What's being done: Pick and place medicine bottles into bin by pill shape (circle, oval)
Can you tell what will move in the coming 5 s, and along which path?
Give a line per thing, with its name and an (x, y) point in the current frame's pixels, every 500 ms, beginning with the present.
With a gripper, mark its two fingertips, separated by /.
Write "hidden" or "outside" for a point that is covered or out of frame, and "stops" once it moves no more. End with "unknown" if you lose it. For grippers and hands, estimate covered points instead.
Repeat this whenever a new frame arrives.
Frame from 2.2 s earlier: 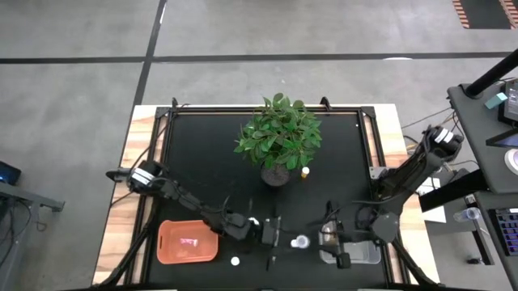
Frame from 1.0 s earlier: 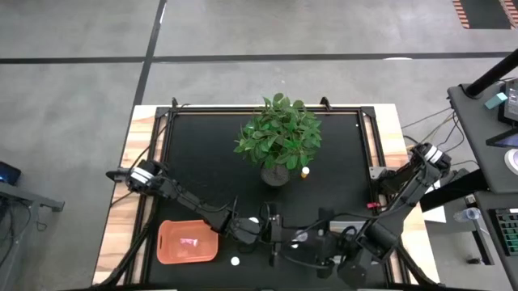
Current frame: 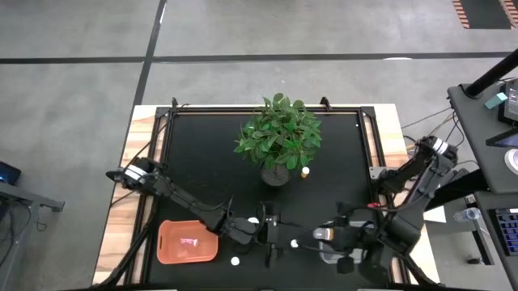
white pill bottle: (321, 234) (329, 239) (337, 244) (337, 246) (335, 247) stops
left gripper: (303, 226)/(299, 251) (302, 226)/(297, 250) (300, 225)/(296, 250) (299, 224)/(295, 249) (299, 224)/(295, 249) (299, 224)/(295, 249) (293, 222)/(289, 247) (279, 218)/(276, 242) (265, 214)/(262, 237) (259, 213)/(257, 233) (259, 216)/(257, 230)
right gripper: (317, 228)/(316, 241) (325, 233)/(325, 246) (333, 237)/(333, 250) (333, 239)/(333, 252) (331, 241)/(331, 253) (330, 239)/(330, 255) (330, 238)/(330, 256) (332, 238)/(332, 257) stops

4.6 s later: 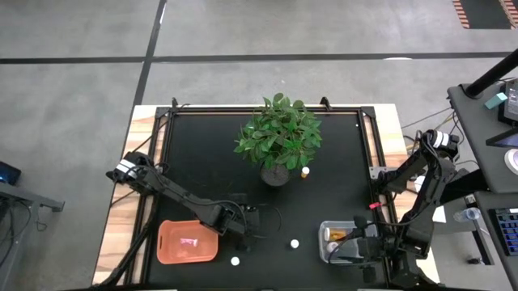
large orange pill bottle: hidden hidden (274, 230) (289, 233) (299, 227) (299, 206) (300, 185) (301, 173) stops
left gripper: (259, 213)/(257, 233) (259, 217)/(257, 230) (278, 224)/(277, 238) (293, 227)/(291, 241) (297, 229)/(296, 243) (288, 230)/(287, 245) (279, 231)/(278, 247) (268, 234)/(268, 250) (260, 233)/(263, 250) (253, 231)/(262, 250) (252, 230)/(262, 250)
right gripper: (335, 238)/(334, 257) (335, 238)/(334, 257) (330, 234)/(329, 255) (321, 232)/(318, 254) (315, 224)/(311, 246) (312, 207)/(306, 227) (310, 191)/(301, 207) (309, 174)/(301, 189) (308, 164)/(305, 183) (307, 164)/(307, 180) (307, 166)/(307, 177)

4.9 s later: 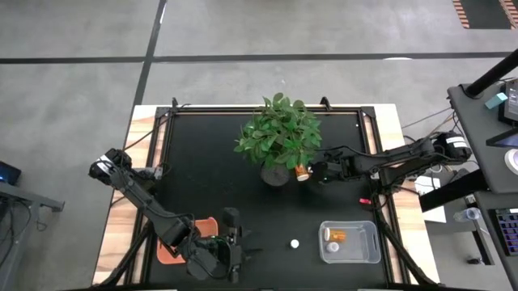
small amber pill bottle: (310, 171) (309, 171) (312, 173) (310, 198) (298, 223) (289, 230) (287, 231) (270, 231) (228, 231) (202, 231) hidden
left gripper: (252, 230)/(262, 250) (252, 230)/(262, 250) (252, 230)/(262, 250) (259, 227)/(265, 248) (276, 224)/(275, 244) (286, 224)/(281, 241) (286, 226)/(283, 239) (269, 229)/(268, 235) (228, 228)/(226, 235) (202, 228)/(200, 235) (199, 227)/(198, 234)
right gripper: (307, 166)/(307, 178) (307, 167)/(307, 176) (311, 168)/(312, 176) (310, 192)/(313, 199) (300, 217)/(303, 225) (292, 225)/(295, 233) (291, 226)/(293, 234) (291, 224)/(294, 234) (292, 219)/(296, 234) (293, 215)/(297, 233) (292, 214)/(297, 233)

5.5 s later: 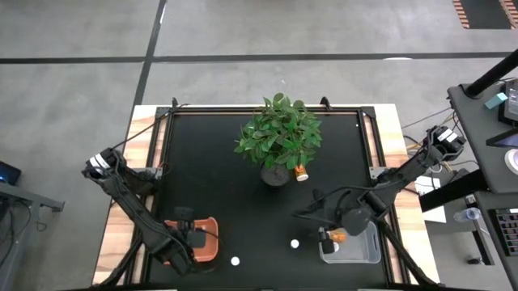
small dark white-capped bottle: (294, 243) (294, 243) (294, 243) hidden hidden hidden hidden hidden hidden (316, 231) (338, 230)
left gripper: (197, 226)/(195, 234) (202, 223)/(201, 239) (236, 230)/(235, 250) (238, 212)/(234, 233) (238, 191)/(235, 212) (233, 181)/(238, 195) stops
right gripper: (291, 213)/(296, 232) (290, 215)/(296, 235) (279, 230)/(289, 247) (286, 233)/(292, 250) (291, 235)/(295, 252) (291, 236)/(294, 252) (291, 237)/(294, 249) (291, 239)/(294, 248) (291, 239)/(294, 247) (307, 231)/(309, 239) (337, 226)/(338, 234)

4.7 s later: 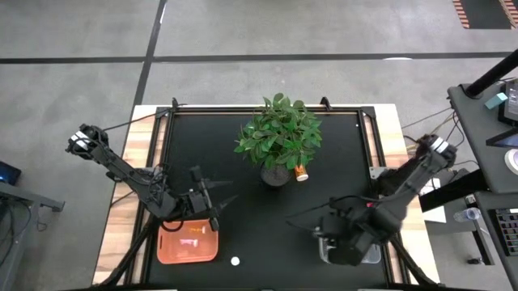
small dark white-capped bottle: (316, 231) (353, 229) (356, 230) (354, 232) (354, 232) hidden (354, 232) stops
left gripper: (233, 181)/(238, 195) (233, 181)/(238, 195) (233, 181)/(238, 195) (233, 181)/(238, 195) (233, 181)/(238, 195) (232, 181)/(237, 195) (221, 186)/(226, 200) (216, 191)/(220, 207) stops
right gripper: (313, 227)/(315, 235) (352, 225)/(353, 233) (355, 226)/(356, 234) (354, 227)/(355, 235) (355, 224)/(355, 238) (341, 213)/(339, 229) (322, 178)/(316, 197) (309, 164)/(306, 183) (302, 164)/(303, 180) (298, 165)/(301, 179) (297, 169)/(305, 172)

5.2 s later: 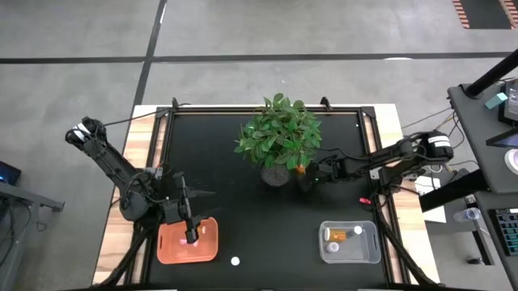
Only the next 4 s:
large orange pill bottle: (302, 171) (307, 172) (321, 175) (344, 214) (347, 240) hidden hidden hidden hidden
right gripper: (297, 171)/(307, 170) (302, 171)/(311, 170) (316, 176)/(325, 171) (339, 216)/(349, 210) (342, 242)/(352, 237) (340, 246)/(351, 242) (339, 246)/(352, 243) (338, 247)/(353, 242) (337, 245)/(355, 238)

